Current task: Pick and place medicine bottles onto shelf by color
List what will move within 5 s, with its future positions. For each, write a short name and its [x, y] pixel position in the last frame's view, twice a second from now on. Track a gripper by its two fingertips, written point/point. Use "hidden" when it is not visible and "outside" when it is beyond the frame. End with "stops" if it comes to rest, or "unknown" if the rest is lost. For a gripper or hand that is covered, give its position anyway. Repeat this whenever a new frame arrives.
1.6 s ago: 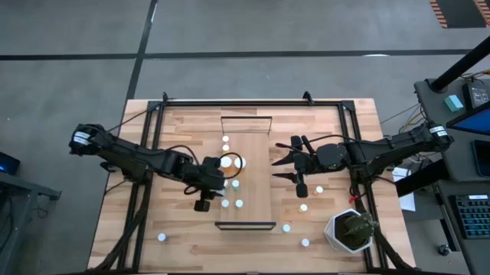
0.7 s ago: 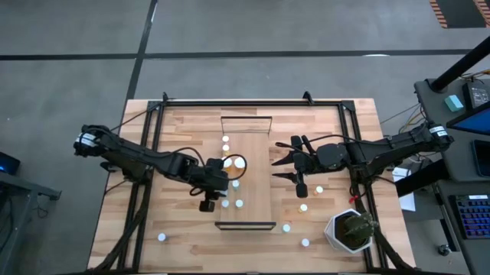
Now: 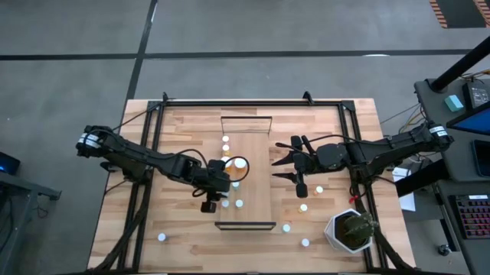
robot's left gripper: [228, 190]/[227, 196] [227, 192]/[227, 197] [228, 191]/[226, 199] [227, 188]/[224, 199] [217, 181]/[213, 192] [208, 173]/[204, 184] [201, 171]/[197, 182] [204, 165]/[203, 177] stops
robot's right gripper: [272, 174]/[271, 166] [272, 174]/[271, 166] [272, 174]/[271, 166] [272, 174]/[271, 166] [270, 167]/[271, 160] [264, 156]/[265, 149] [237, 158]/[239, 151] [221, 159]/[226, 154] [220, 174]/[223, 169] [221, 177]/[222, 174] [222, 183]/[223, 180]

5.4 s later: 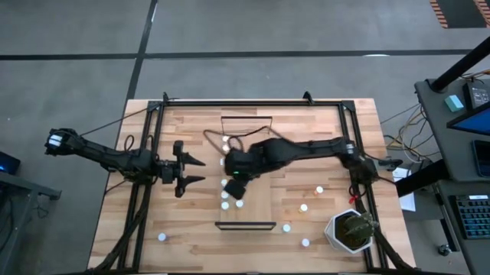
small orange bottle with white cap: [302, 209] hidden [302, 209] [302, 209] [302, 209] [302, 209] [302, 209] [289, 183] [276, 157] [259, 140] hidden
robot's left gripper: [205, 166]/[205, 177] [201, 160]/[202, 173] [193, 154]/[195, 167] [192, 153]/[194, 167] [191, 151]/[193, 165] [191, 151]/[193, 165] [191, 151]/[193, 165] [191, 148]/[194, 161] [193, 145]/[197, 158] [193, 143]/[198, 155] [195, 143]/[200, 155]
robot's right gripper: [235, 177]/[236, 175] [282, 196]/[283, 193] [300, 202]/[301, 197] [303, 213]/[302, 201] [303, 213]/[302, 202] [303, 213]/[302, 203] [302, 211]/[302, 206] [297, 207]/[297, 202] [277, 163]/[279, 158] [254, 142]/[255, 137] [240, 142]/[242, 137]

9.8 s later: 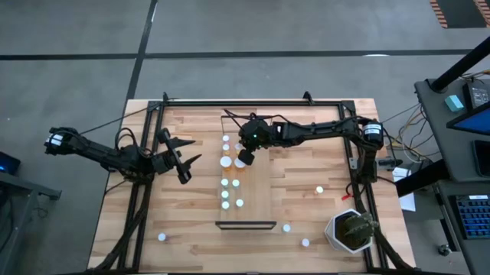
green bottle with white cap: [162, 238] [162, 238] [162, 238] [162, 238] hidden hidden hidden hidden hidden hidden [242, 166]
robot's left gripper: [196, 142]/[201, 154] [196, 142]/[201, 154] [197, 139]/[200, 152] [204, 162]/[207, 171] [166, 225]/[175, 231] [156, 232]/[169, 240] [155, 234]/[165, 242] [158, 236]/[163, 240] [162, 254]/[165, 259] [195, 219]/[197, 224] [226, 170]/[227, 175]
robot's right gripper: [240, 141]/[240, 141] [239, 143]/[239, 143] [246, 150]/[246, 149] [264, 159]/[264, 159] [266, 160]/[266, 160] [266, 163]/[266, 163] [266, 162]/[266, 162] [266, 162]/[266, 162] [266, 162]/[266, 162] [266, 162]/[266, 162] [274, 163]/[274, 163]

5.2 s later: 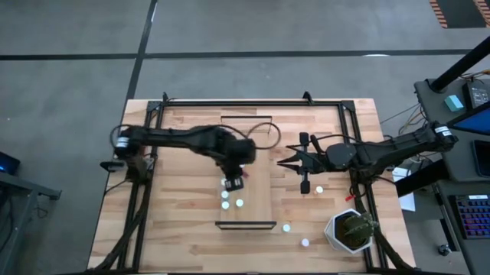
robot's left gripper: [238, 169]/[239, 174] [247, 174]/[247, 178] [245, 177]/[245, 182] [246, 180]/[246, 184] [250, 181]/[250, 186] [245, 181]/[245, 185] [245, 175]/[245, 180] [244, 177]/[244, 183] [245, 177]/[245, 183] stops

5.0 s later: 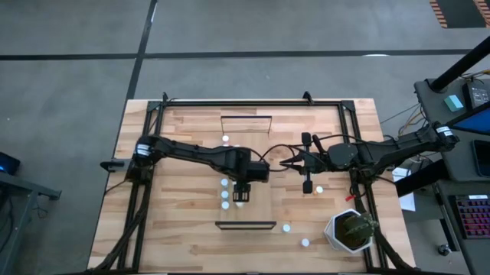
robot's left gripper: [246, 174]/[245, 184] [238, 183]/[235, 193] [236, 178]/[236, 178] [224, 167]/[224, 168] [214, 161]/[214, 162] [212, 159]/[212, 160] [206, 155]/[206, 156] stops
robot's right gripper: [279, 164]/[279, 164] [279, 164]/[279, 164] [279, 159]/[279, 159] [293, 165]/[293, 165] [311, 183]/[312, 183] [314, 192]/[322, 188] [315, 192]/[325, 187] [314, 193]/[323, 189] [315, 193]/[319, 191] [307, 184]/[311, 182] [276, 159]/[279, 155]

